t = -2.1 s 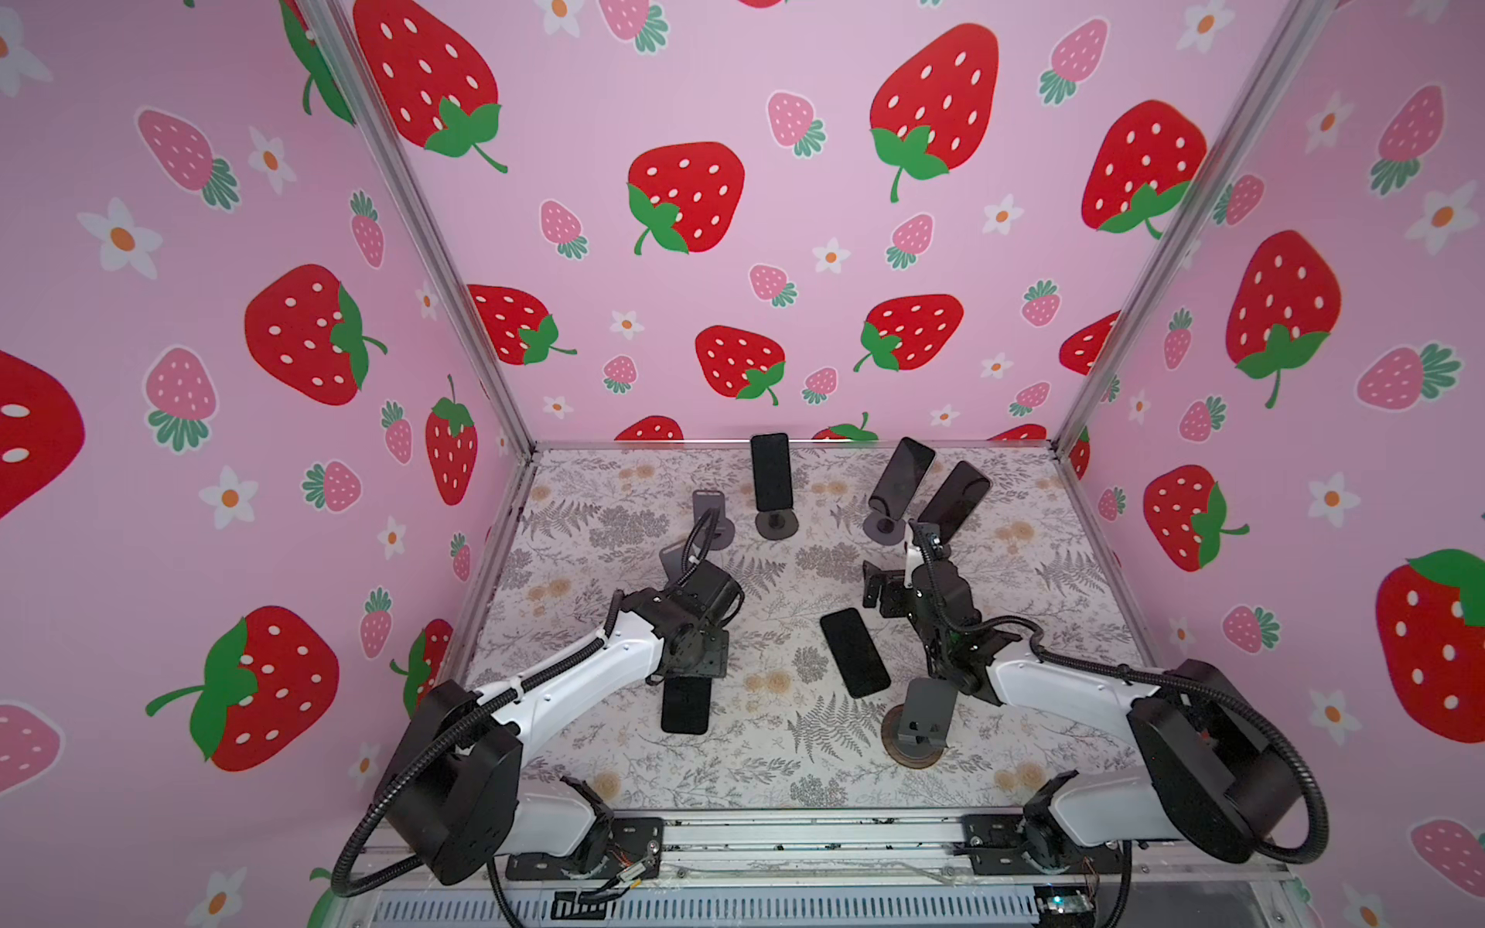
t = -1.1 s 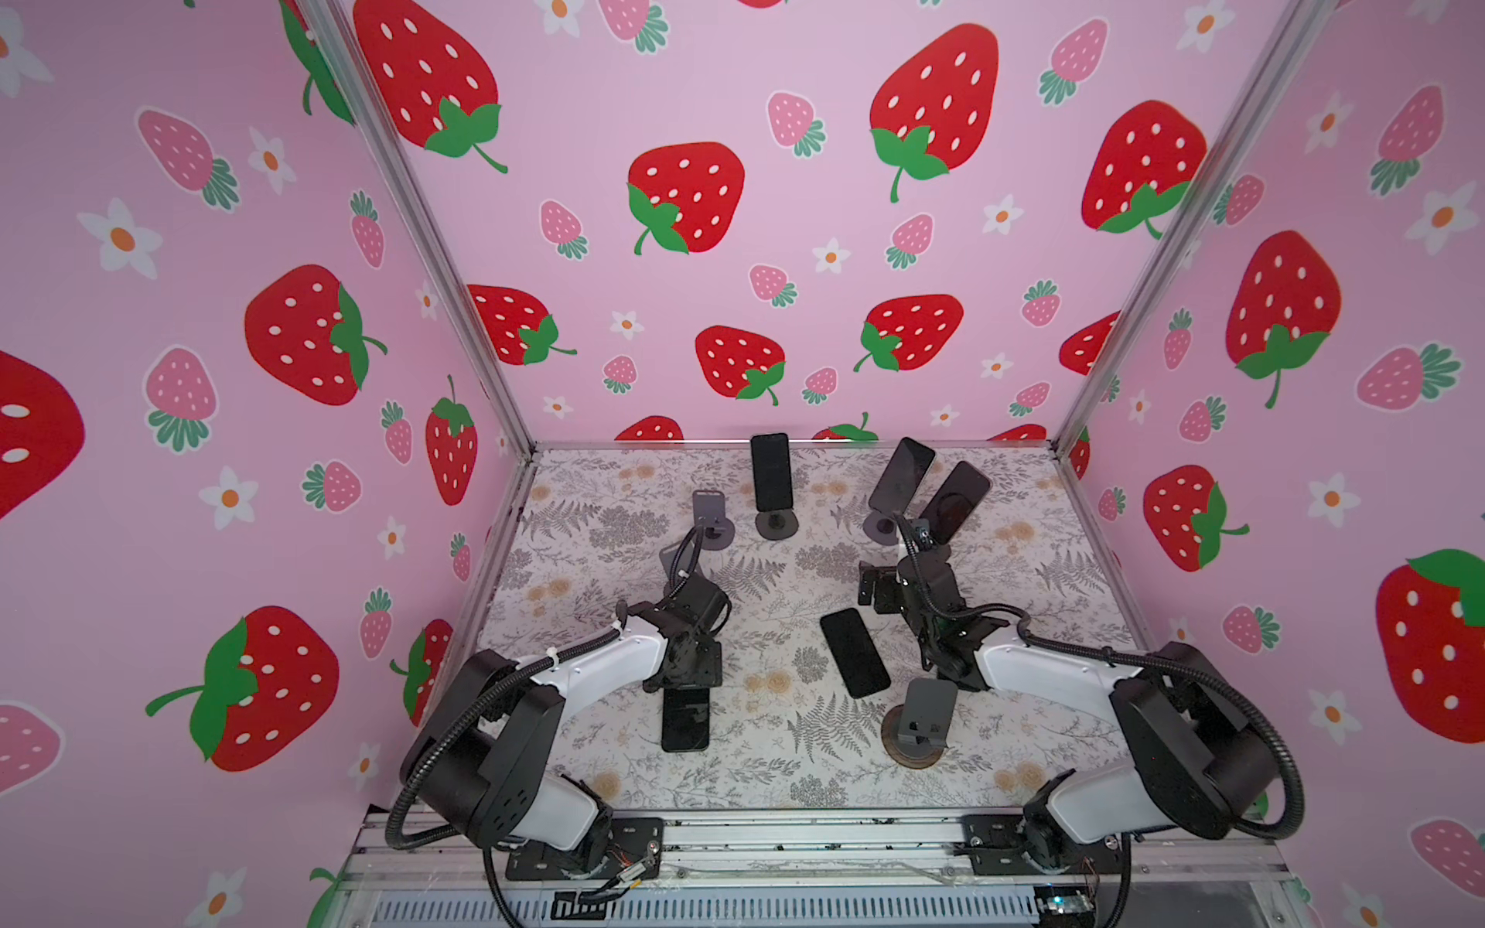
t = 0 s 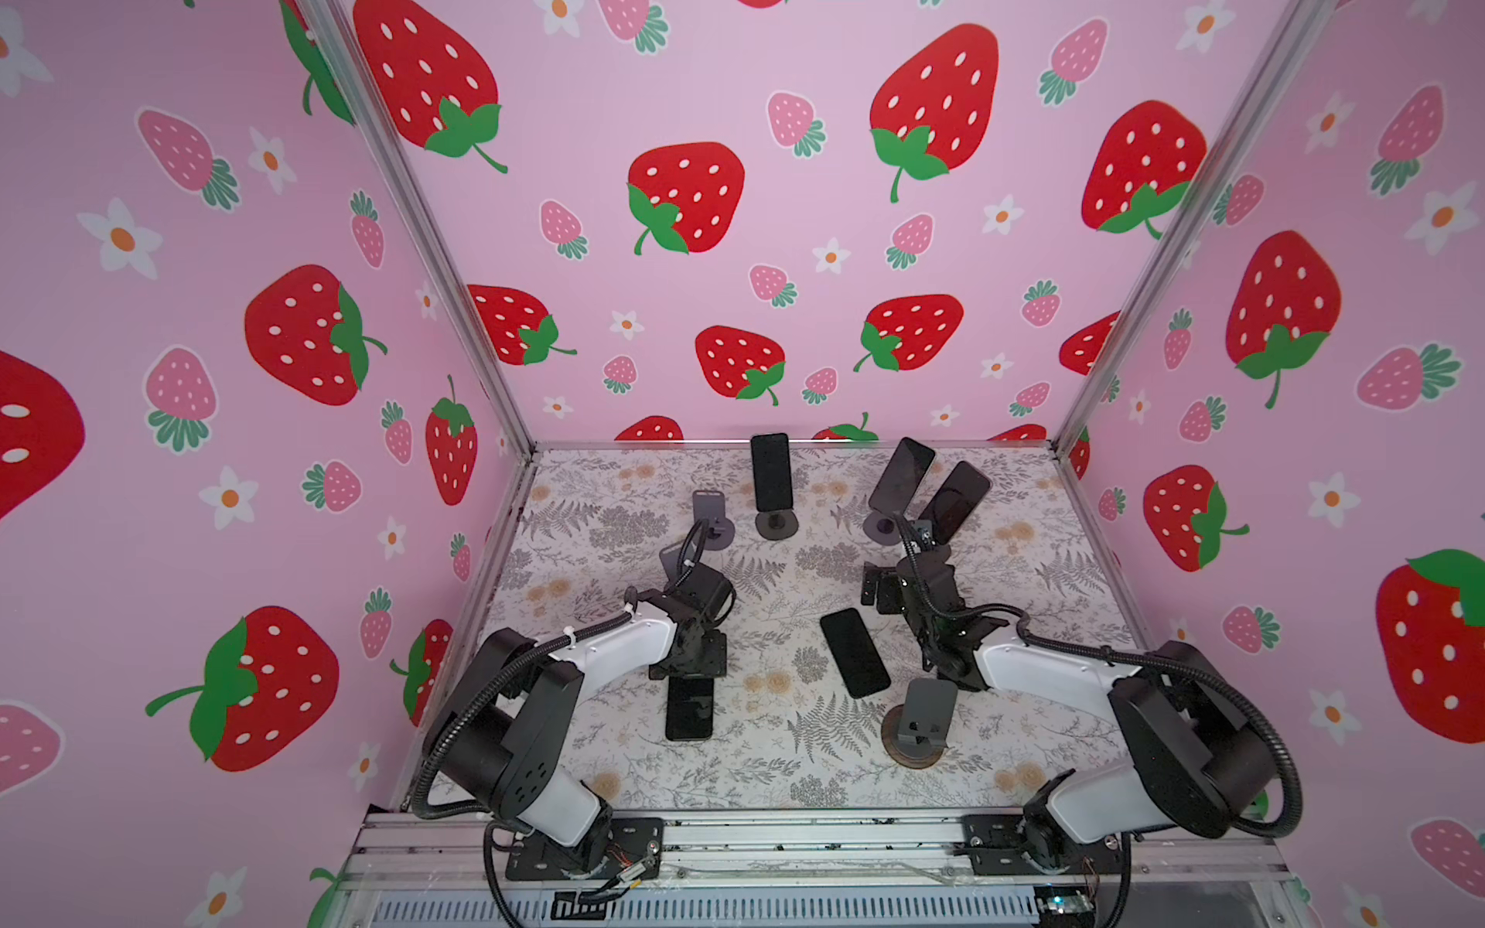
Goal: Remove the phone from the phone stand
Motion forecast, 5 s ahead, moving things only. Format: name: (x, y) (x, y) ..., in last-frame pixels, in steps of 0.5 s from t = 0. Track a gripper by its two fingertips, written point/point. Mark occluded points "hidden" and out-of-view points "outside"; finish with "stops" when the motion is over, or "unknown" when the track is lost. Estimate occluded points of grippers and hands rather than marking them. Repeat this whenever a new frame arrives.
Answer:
robot's left gripper: (673, 668)/(715, 667) (675, 666)/(717, 664) (674, 665)/(718, 663) (674, 665)/(718, 663) (675, 662)/(719, 659) (678, 586)/(733, 582) (651, 595)/(706, 591) stops
robot's right gripper: (868, 559)/(920, 562) (868, 559)/(920, 562) (869, 559)/(921, 562) (862, 562)/(913, 563) (866, 559)/(918, 559) (900, 523)/(958, 534) (968, 469)/(1018, 502) (955, 449)/(1000, 484) (949, 466)/(991, 498) stops

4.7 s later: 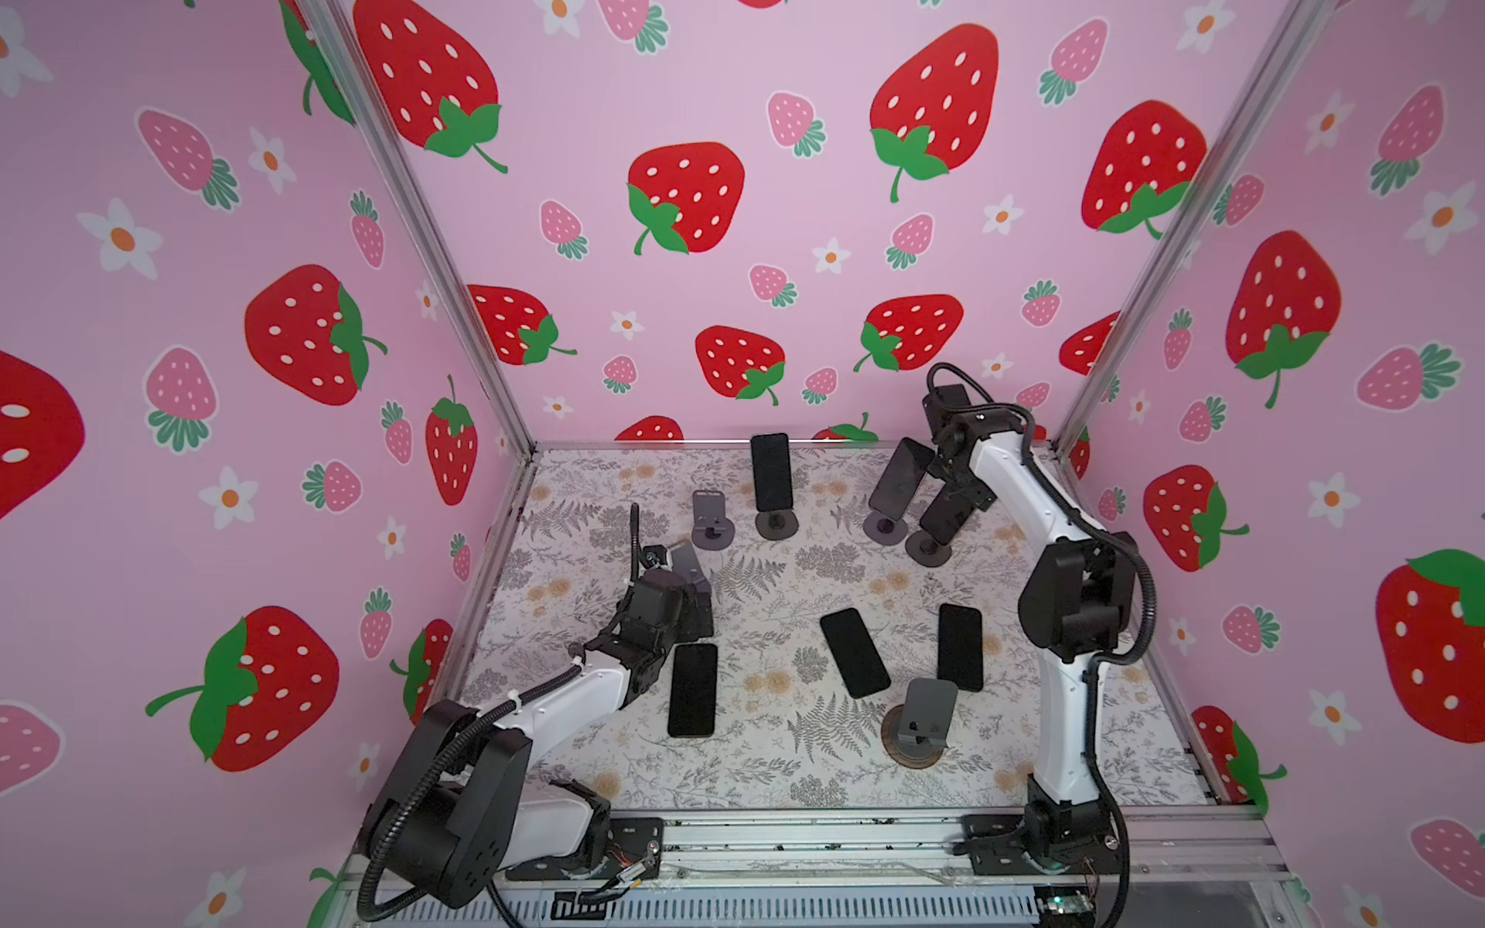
black phone: (954, 501) (954, 501) (954, 505) (960, 495) (957, 485) (896, 508) (833, 580) (804, 642) (801, 662) stops
robot's right gripper: (957, 466)/(987, 493) (951, 465)/(987, 496) (949, 483)/(978, 508) (948, 484)/(978, 506) (956, 454)/(993, 474) (872, 494)/(915, 494) (802, 569)/(841, 563) (766, 642)/(802, 628) (770, 657)/(806, 644) stops

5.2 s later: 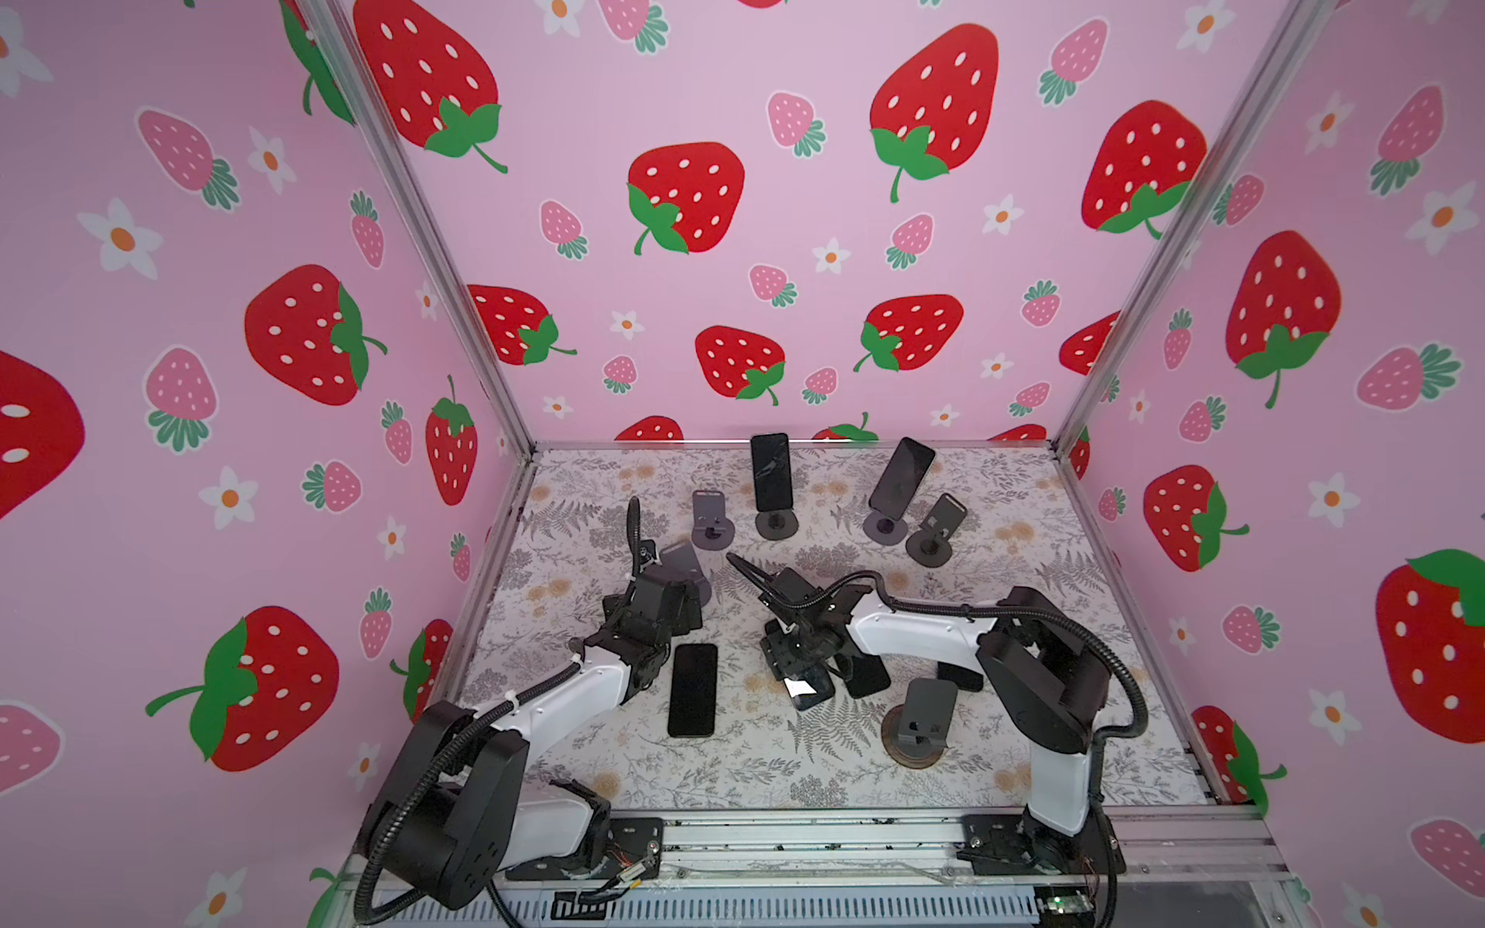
robot's right gripper: (767, 658)/(802, 645) (766, 657)/(802, 644) (764, 655)/(800, 642) (763, 654)/(799, 640) (762, 653)/(799, 640) (760, 652)/(798, 638) (759, 653)/(797, 639) (754, 639)/(796, 625) (764, 519)/(810, 517) (789, 468)/(842, 471) (862, 451)/(915, 468)

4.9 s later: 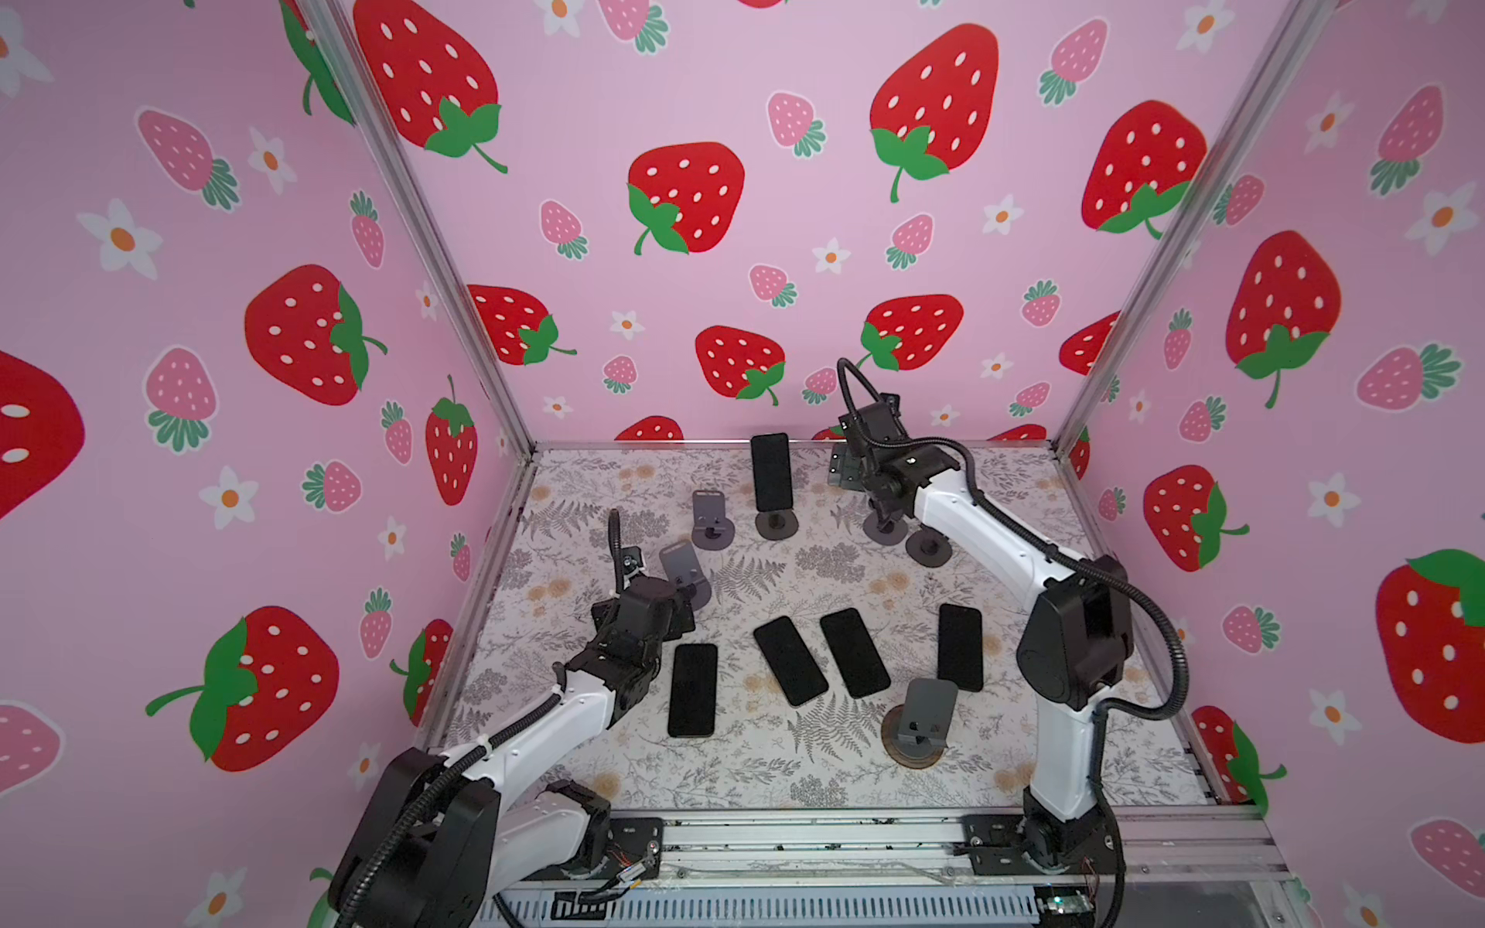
glossy dark phone: (900, 478) (900, 478) (900, 478) (900, 478) (899, 478) (896, 480) (896, 484) (898, 473) (892, 500) (891, 543) (895, 582)
robot's right gripper: (843, 456)/(897, 468) (885, 454)/(933, 479) (887, 454)/(933, 479) (885, 447)/(930, 470) (887, 454)/(923, 468) (882, 463)/(919, 472) (880, 470)/(917, 475) (881, 449)/(920, 455) (868, 479)/(907, 480) (865, 539)/(902, 538) (867, 576)/(904, 576)

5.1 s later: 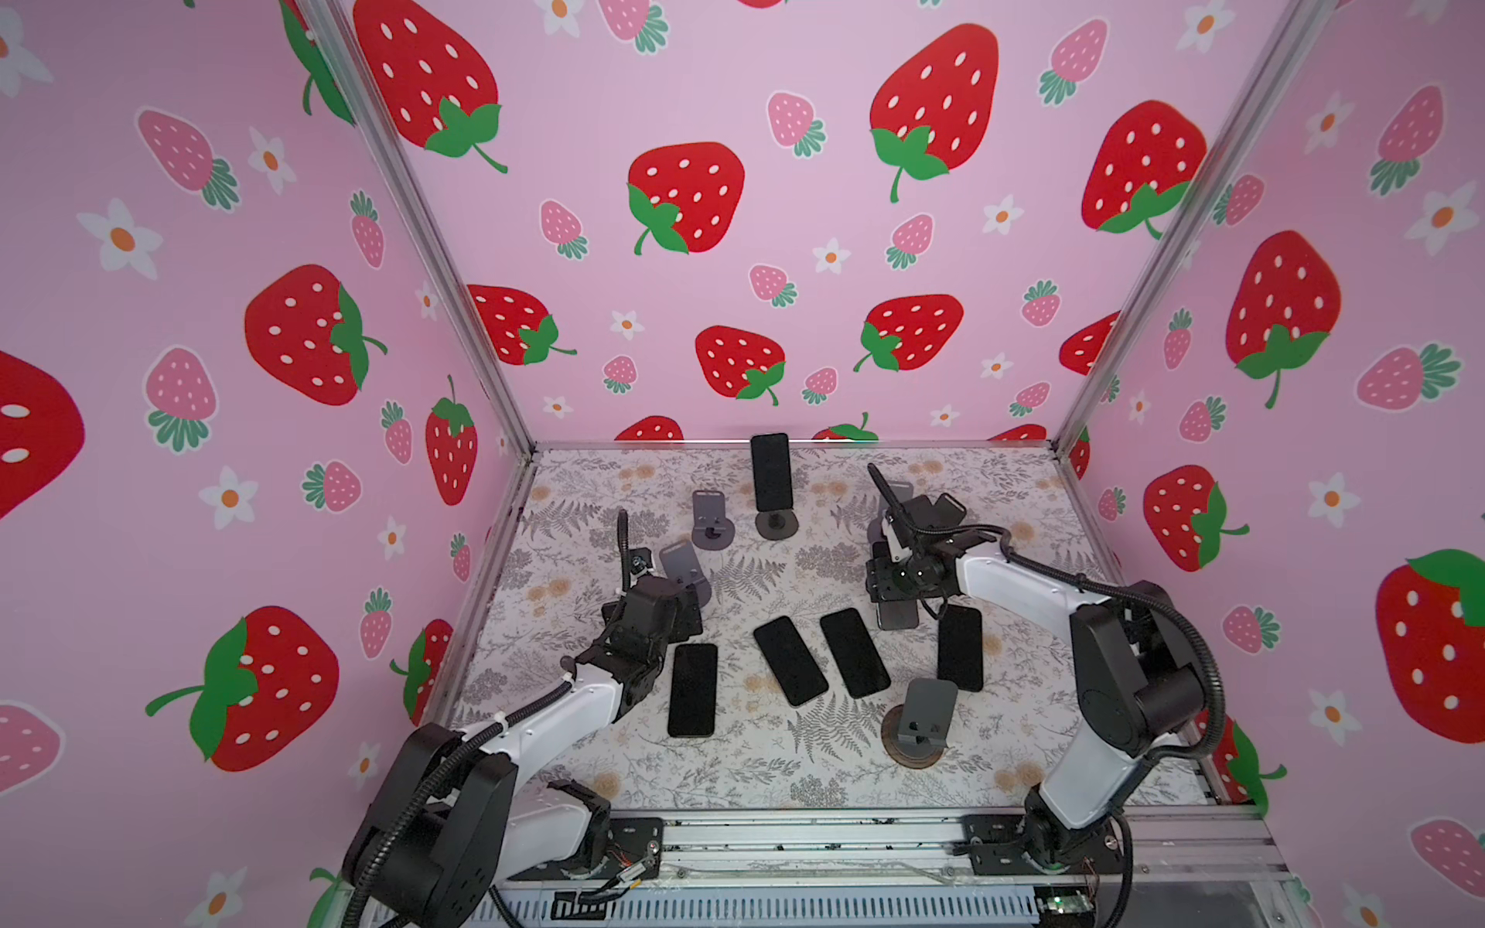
robot's left gripper: (630, 603)/(686, 595) (630, 605)/(686, 597) (630, 607)/(686, 599) (630, 609)/(686, 601) (629, 607)/(686, 599) (630, 606)/(687, 598) (640, 585)/(696, 575) (659, 538)/(716, 520) (710, 487)/(768, 477) (738, 470)/(793, 464) (751, 457)/(803, 457)
robot's right gripper: (868, 579)/(905, 578) (871, 594)/(907, 593) (870, 590)/(908, 590) (863, 584)/(901, 586) (865, 584)/(902, 585) (865, 584)/(908, 584) (857, 507)/(906, 511) (824, 476)/(873, 479) (840, 493)/(890, 500) (862, 549)/(909, 557) (872, 547)/(922, 556)

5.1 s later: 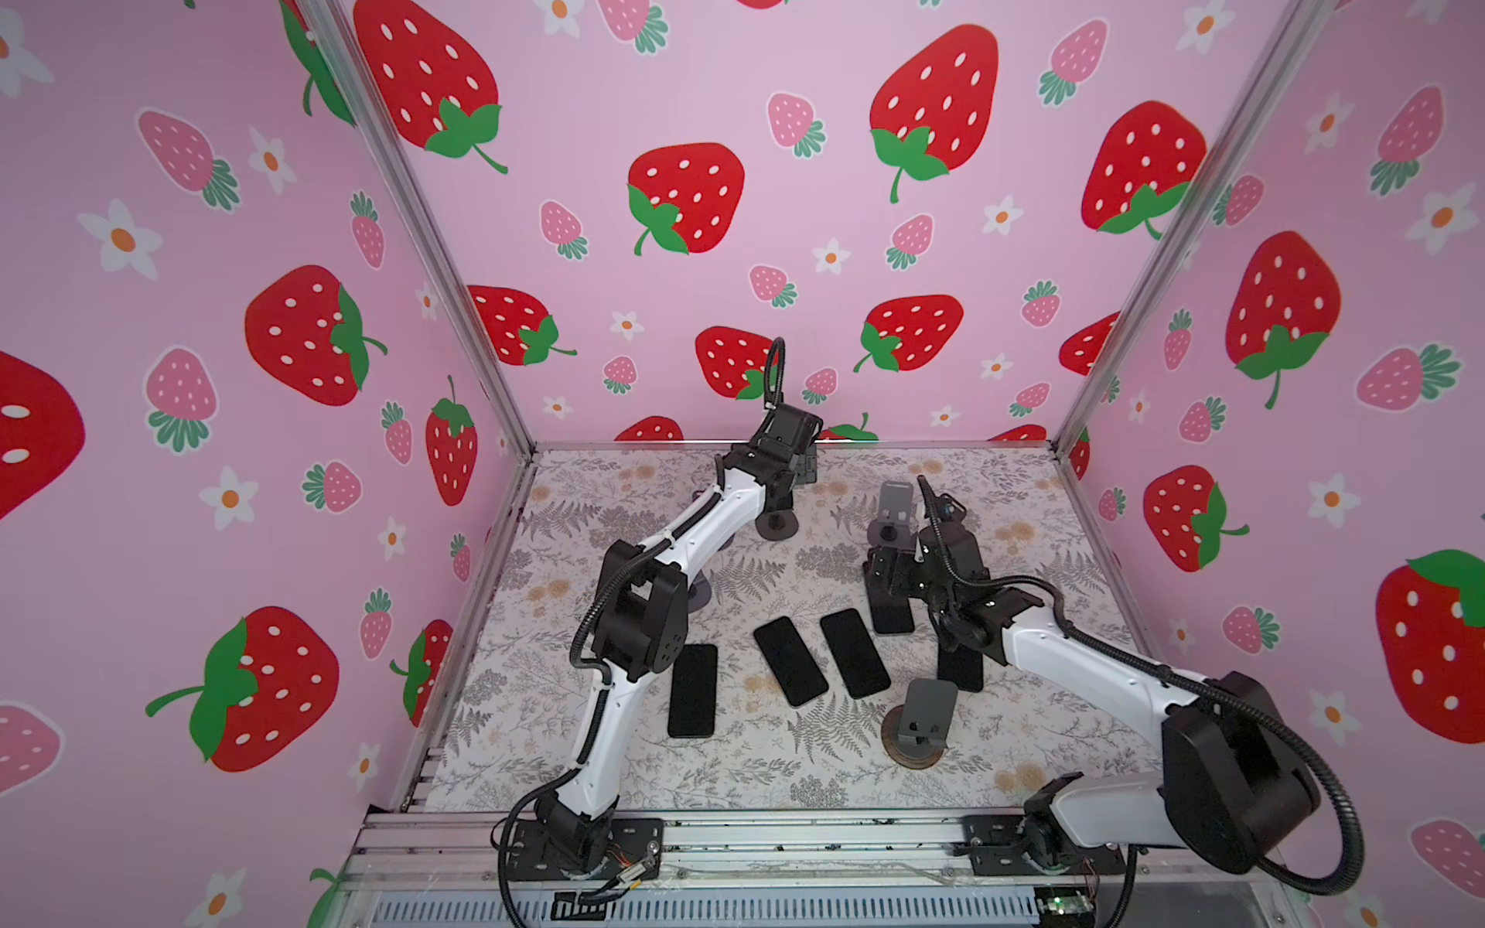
black phone: (770, 471) (770, 471) (770, 471) (772, 471) (770, 461) (758, 478) (740, 540) (740, 582) stops
robot's left gripper: (750, 457)/(802, 456) (748, 459)/(799, 458) (752, 463)/(797, 461) (759, 462)/(796, 461) (758, 439)/(796, 438) (741, 458)/(782, 459) (721, 535)/(761, 536) (727, 567)/(766, 570) stops

